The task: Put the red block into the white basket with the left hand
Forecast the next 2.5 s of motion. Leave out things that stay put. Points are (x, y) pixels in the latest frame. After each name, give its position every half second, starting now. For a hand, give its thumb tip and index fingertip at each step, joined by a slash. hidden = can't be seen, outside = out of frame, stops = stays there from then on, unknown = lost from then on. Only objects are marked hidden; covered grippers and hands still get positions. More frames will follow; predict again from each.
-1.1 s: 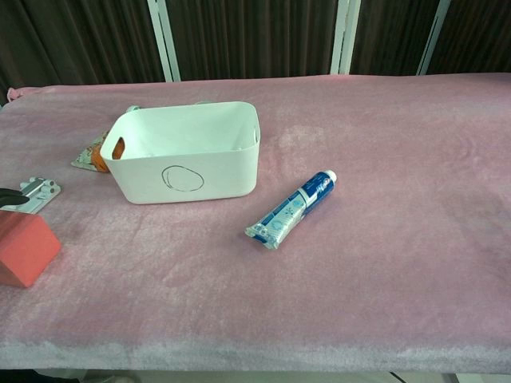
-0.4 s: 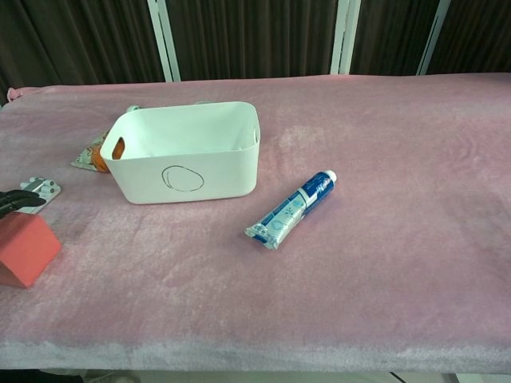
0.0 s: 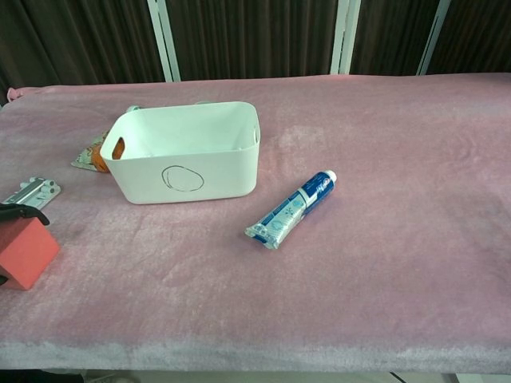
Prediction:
red block: (15, 249) (21, 154) (97, 89) (139, 79) (176, 147) (183, 149)
left robot hand: (7, 278)/(48, 223) (15, 181)/(46, 123) (109, 117)/(122, 53) (151, 104)/(159, 25) (111, 124)/(124, 42) outside

